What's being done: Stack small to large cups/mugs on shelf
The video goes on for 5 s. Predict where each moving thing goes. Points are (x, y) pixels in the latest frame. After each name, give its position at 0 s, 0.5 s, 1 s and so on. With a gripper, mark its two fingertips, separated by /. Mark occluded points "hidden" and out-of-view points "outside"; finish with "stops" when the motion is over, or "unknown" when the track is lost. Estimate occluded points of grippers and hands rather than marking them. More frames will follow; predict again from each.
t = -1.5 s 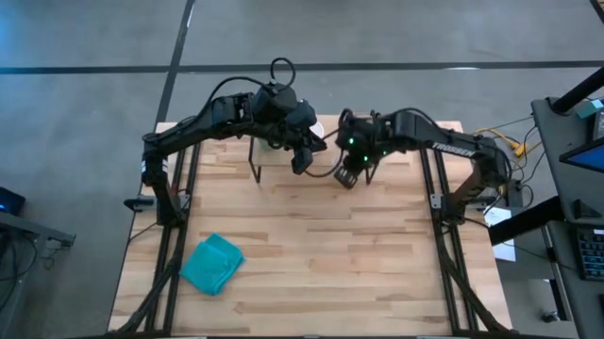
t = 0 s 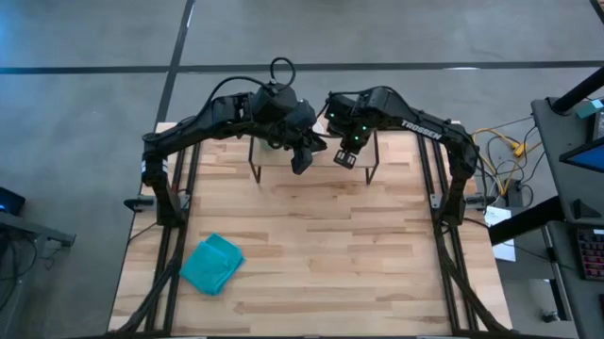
robot's left gripper: (326, 145)/(326, 146) (326, 145)/(326, 146) (326, 145)/(326, 146) (325, 144)/(325, 146) (313, 136)/(314, 138) (284, 135)/(284, 137) (265, 143)/(265, 144) (241, 127)/(242, 128) (231, 125)/(231, 127) (236, 139)/(236, 141) (231, 164)/(231, 165)
robot's right gripper: (347, 150)/(347, 150) (346, 146)/(346, 146) (343, 145)/(345, 140) (348, 143)/(350, 136) (350, 123)/(352, 118) (374, 113)/(377, 109) (417, 106)/(420, 102) (439, 126)/(441, 123) (424, 148)/(425, 144) (416, 158)/(416, 154) (398, 167)/(398, 164)

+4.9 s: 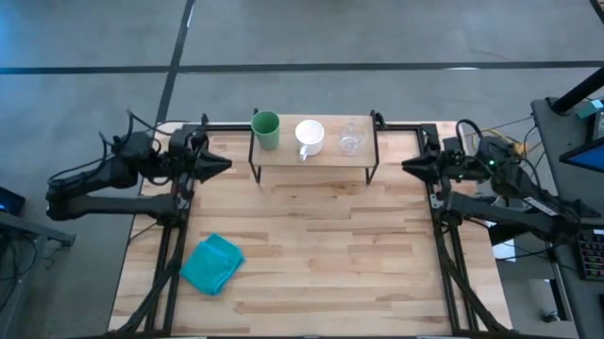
robot's left gripper: (232, 160)/(231, 162) (218, 172)/(218, 173) (220, 182)/(220, 183) (235, 192)/(234, 193) (237, 194)/(237, 195) (240, 198)/(240, 199) stops
robot's right gripper: (402, 167)/(401, 163) (390, 171)/(390, 168) (384, 176)/(384, 172) (379, 178)/(378, 175) (375, 185)/(375, 182) (374, 188)/(374, 186) (374, 189)/(374, 187) (374, 189)/(374, 187) (382, 185)/(381, 182) (387, 183)/(386, 180) (387, 183)/(386, 180)

